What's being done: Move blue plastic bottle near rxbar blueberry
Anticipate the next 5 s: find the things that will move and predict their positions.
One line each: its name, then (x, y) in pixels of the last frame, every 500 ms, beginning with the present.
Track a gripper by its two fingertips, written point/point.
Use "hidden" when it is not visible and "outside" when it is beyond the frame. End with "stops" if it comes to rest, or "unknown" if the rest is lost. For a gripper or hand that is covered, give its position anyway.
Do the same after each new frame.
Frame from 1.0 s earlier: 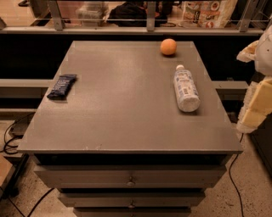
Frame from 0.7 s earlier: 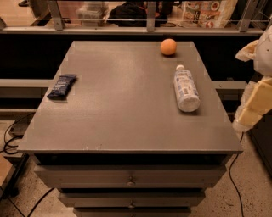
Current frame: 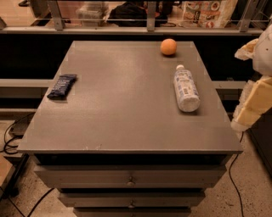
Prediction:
clear plastic bottle with blue-white label: (186, 89) (186, 89) (186, 89) (186, 89) (186, 89) (184, 89) (177, 87) (171, 85) (159, 82) (155, 71) (148, 76)
robot gripper: (237, 127)/(236, 56) (228, 123)/(234, 55) (218, 118)/(232, 55) (202, 114)/(222, 64) (186, 111)/(211, 73) (175, 107)/(201, 80) (173, 104)/(192, 83) (171, 102)/(184, 86) (167, 93)/(174, 79) (167, 82)/(172, 67) (161, 86)/(167, 70)

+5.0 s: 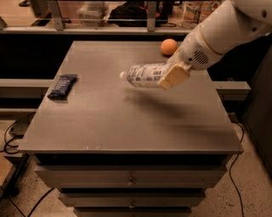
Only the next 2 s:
clear plastic bottle with blue-white label: (148, 76) (122, 82) (102, 86) (94, 87) (94, 87)
robot gripper: (161, 86)/(167, 70) (136, 91)/(141, 76) (118, 94)/(122, 79) (111, 96)/(115, 81) (110, 96)/(114, 82)

